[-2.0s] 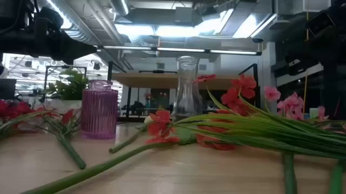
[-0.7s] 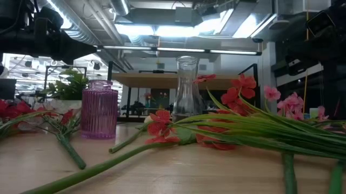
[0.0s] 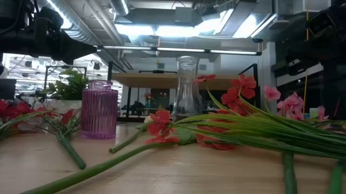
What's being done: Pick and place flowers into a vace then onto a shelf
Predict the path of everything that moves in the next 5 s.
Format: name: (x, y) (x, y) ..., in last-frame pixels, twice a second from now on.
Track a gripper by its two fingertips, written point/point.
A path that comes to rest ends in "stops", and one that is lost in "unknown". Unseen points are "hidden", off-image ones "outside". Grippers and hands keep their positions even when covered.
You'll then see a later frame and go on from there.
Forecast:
robot's right gripper: (291, 51)/(289, 52) (291, 51)/(289, 52) (291, 51)/(289, 52) (291, 51)/(289, 52) (291, 51)/(289, 52) (291, 51)/(289, 52) (291, 51)/(289, 52) (291, 51)/(289, 52) (290, 49)/(289, 50) (289, 39)/(287, 40) (283, 42)/(282, 43)

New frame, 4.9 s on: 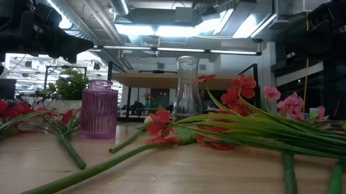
robot's left gripper: (94, 45)/(94, 45) (94, 45)/(94, 45) (94, 45)/(94, 45) (92, 27)/(92, 27) (104, 23)/(104, 23) (111, 15)/(111, 15) (117, 29)/(117, 29) (117, 33)/(117, 33) stops
robot's right gripper: (283, 42)/(282, 43) (284, 46)/(282, 47) (284, 47)/(283, 48) (282, 27)/(281, 27) (260, 22)/(260, 23) (253, 21)/(253, 21) (264, 9)/(263, 9) outside outside outside outside

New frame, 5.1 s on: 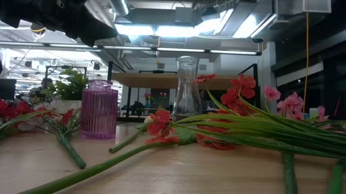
orange-red flower bunch with long leaves: (252, 124) (252, 124) (252, 124) (252, 124) (252, 124) (252, 124) (252, 124) (252, 124) (249, 126) (248, 126) (238, 116)

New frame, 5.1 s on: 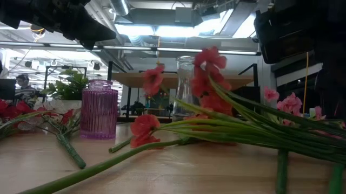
orange-red flower bunch with long leaves: (236, 114) (227, 93) (223, 44) (222, 5) (238, 3) (231, 6) (223, 9) (206, 11) (189, 13) (186, 16) (183, 19)
robot's right gripper: outside (330, 127)/(330, 127) (303, 69)/(303, 70) outside (280, 7)/(280, 7) (237, 2)/(237, 2) outside outside (186, 10)/(186, 11) (182, 25)/(182, 26) (180, 38)/(180, 38)

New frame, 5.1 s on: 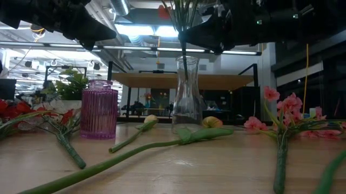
orange-red flower bunch with long leaves: (183, 19) (182, 30) (182, 34) (183, 37) stops
robot's left gripper: (117, 35)/(116, 35) (117, 35)/(116, 35) (116, 36)/(116, 36) (116, 36)/(116, 36) (116, 36)/(116, 36) (114, 43)/(114, 43) (109, 47)/(109, 47) (79, 45)/(79, 45) (15, 34)/(15, 34) (16, 59)/(8, 58) (34, 62)/(9, 58)
robot's right gripper: (180, 39)/(180, 39) (183, 48)/(184, 50) (197, 51)/(196, 54) (215, 47)/(214, 51) (223, 50)/(221, 54) (221, 59)/(220, 62) (218, 61)/(218, 61) (219, 53)/(219, 53) (225, 36)/(225, 36) (226, 36)/(225, 37) (228, 41)/(227, 42)

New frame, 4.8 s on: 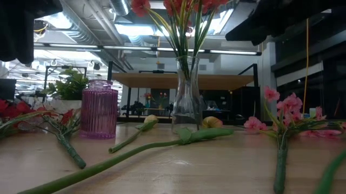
dark red flower bunch: (16, 117) (16, 117) (16, 118) (17, 119) (18, 119) (20, 123) (25, 122) (29, 86) (39, 48) (58, 32) (84, 27)
white flower bunch: (57, 126) (57, 126) (57, 126) (57, 126) (57, 126) (55, 126) (49, 126) stops
long-stemmed peach tulip: (145, 149) (145, 149) (145, 149) (145, 149) (145, 149) (151, 149) (164, 149) stops
robot's left gripper: (30, 61)/(12, 59) (24, 73)/outside (11, 96)/outside (5, 110)/outside outside outside outside (6, 76)/(5, 77) (40, 36)/(39, 36) (69, 25)/(69, 25) (100, 27)/(100, 28)
robot's right gripper: (227, 40)/(227, 40) (228, 42)/(228, 42) (228, 42)/(228, 42) (228, 41)/(228, 42) (228, 41)/(228, 42) (228, 41)/(228, 42) (228, 42)/(228, 42) (228, 42)/(228, 42) (230, 46)/(230, 47) (232, 33)/(231, 34) (240, 12)/(239, 14)

